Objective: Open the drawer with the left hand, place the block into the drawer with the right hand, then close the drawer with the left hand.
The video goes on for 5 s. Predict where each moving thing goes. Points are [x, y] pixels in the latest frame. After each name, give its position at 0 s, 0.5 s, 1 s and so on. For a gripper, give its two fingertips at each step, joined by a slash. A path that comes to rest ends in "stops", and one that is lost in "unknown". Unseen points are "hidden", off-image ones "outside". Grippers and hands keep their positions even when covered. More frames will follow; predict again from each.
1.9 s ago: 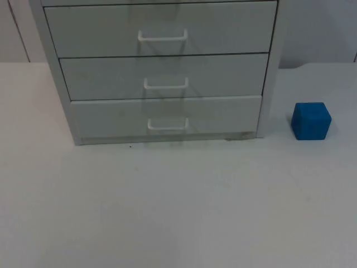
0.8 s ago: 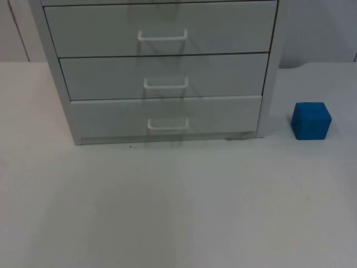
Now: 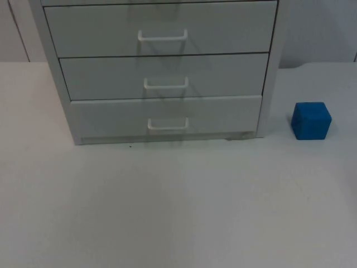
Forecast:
gray drawer with white handle: [167, 117] [167, 117] [167, 117] [167, 117] [167, 117] [167, 117] [167, 117] [167, 117] [169, 128] [171, 139] [173, 150]
robot's left gripper: outside outside [96, 74]/[113, 92] [150, 117]/[154, 157] [173, 141]/[171, 174] [172, 135]/[171, 167] [162, 124]/[165, 152] [166, 134]/[166, 137] [170, 157]/[170, 160] [177, 203]/[176, 208] [180, 230]/[179, 235]

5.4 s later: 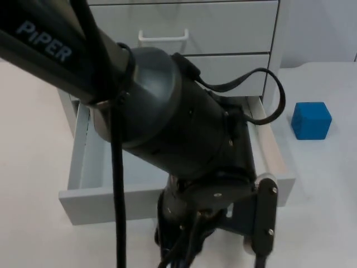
robot's left gripper: [182, 225]/[177, 246] [211, 208]/[205, 251] [201, 168]/[200, 213] [119, 118]/[141, 147] outside/[26, 60] outside outside outside stops
robot's right gripper: outside outside outside outside outside outside outside outside outside [350, 85]/outside [307, 111]/[353, 109]

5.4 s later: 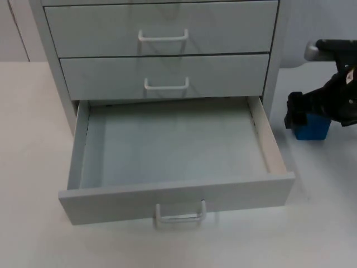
blue block: [311, 121] [321, 112] [349, 72] [293, 70] [221, 88] [189, 137] [192, 155] stops
robot's right gripper: [296, 126]/[339, 124] [308, 125]/[332, 124] [349, 66]/outside [326, 81]/[355, 78] [195, 93]/[224, 90] [175, 139]/[202, 134] [178, 162]/[204, 157] [177, 154]/[214, 147] [186, 124]/[228, 114] [261, 162]/[307, 148] outside

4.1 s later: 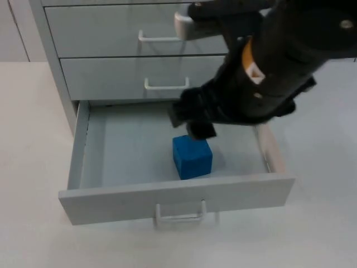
robot's left gripper: outside outside outside outside outside outside outside outside [74, 54]/[74, 54] [151, 146]/[151, 146] [179, 193]/[179, 193]
robot's right gripper: [201, 132]/[243, 121] [276, 164]/[322, 149] outside outside stops

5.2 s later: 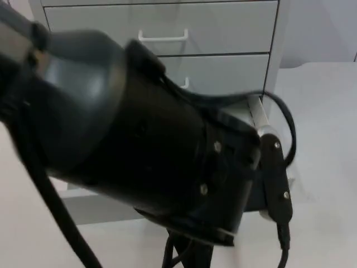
blue block: hidden [192, 156] [195, 154] [198, 151] [195, 143] [193, 134] [191, 127] [191, 127] [191, 127] hidden hidden
gray drawer with white handle: [175, 159] [175, 159] [178, 158] [182, 156] [179, 149] [176, 141] [173, 135] [173, 135] [173, 135] [173, 127] [172, 120]
robot's left gripper: [185, 202]/[185, 202] [193, 206]/[193, 206] [198, 200]/[198, 200] [205, 194]/[205, 194] [203, 193]/[203, 193] [157, 159]/[157, 159] [132, 126]/[132, 126] [148, 137]/[148, 137] [162, 159]/[162, 159] [133, 141]/[133, 141] [123, 122]/[123, 122]

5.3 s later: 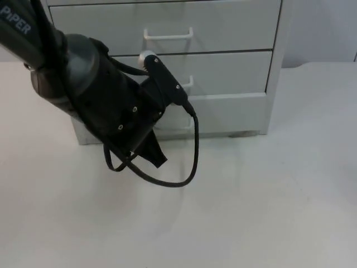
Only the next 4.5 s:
robot's left gripper: [126, 123]/[126, 123] [121, 123]/[121, 123] [159, 135]/[159, 135] [160, 12]/[160, 12] outside outside stops

